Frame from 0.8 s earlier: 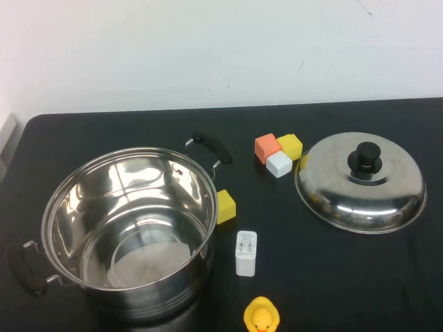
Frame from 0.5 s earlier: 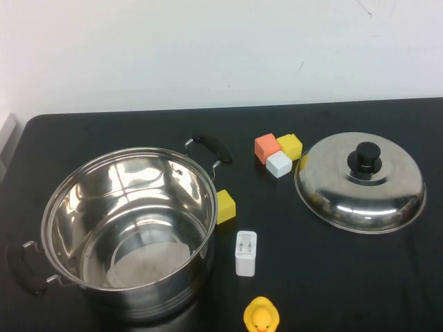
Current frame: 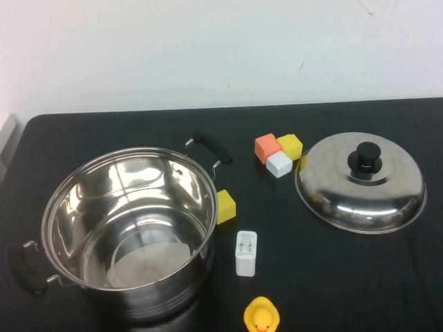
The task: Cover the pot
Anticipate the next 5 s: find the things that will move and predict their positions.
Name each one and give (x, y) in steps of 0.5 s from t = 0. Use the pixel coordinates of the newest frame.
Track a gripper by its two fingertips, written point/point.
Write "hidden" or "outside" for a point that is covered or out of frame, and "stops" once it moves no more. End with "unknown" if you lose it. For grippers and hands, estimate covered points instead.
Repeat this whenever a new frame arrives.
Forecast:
steel pot lid with black knob: (361, 182) (361, 182) (361, 182) (361, 182) (361, 182) (361, 182) (360, 177) (345, 142) (213, 164) (131, 201) (125, 206)
robot's right gripper: outside outside outside outside (425, 116)/outside (352, 117)/(396, 103) (348, 153)/(386, 144) (337, 101)/(358, 89) (166, 124)/(188, 102) (92, 161)/(114, 143) (92, 171)/(113, 153)

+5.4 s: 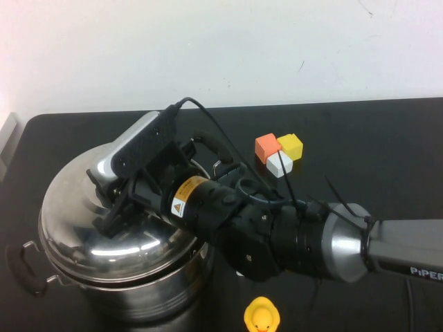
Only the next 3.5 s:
robot's right gripper: (95, 174)/(115, 156) (102, 179)/(122, 161) (91, 176)/(130, 141) (180, 74)/(182, 71) (377, 213)/(377, 213) outside outside outside

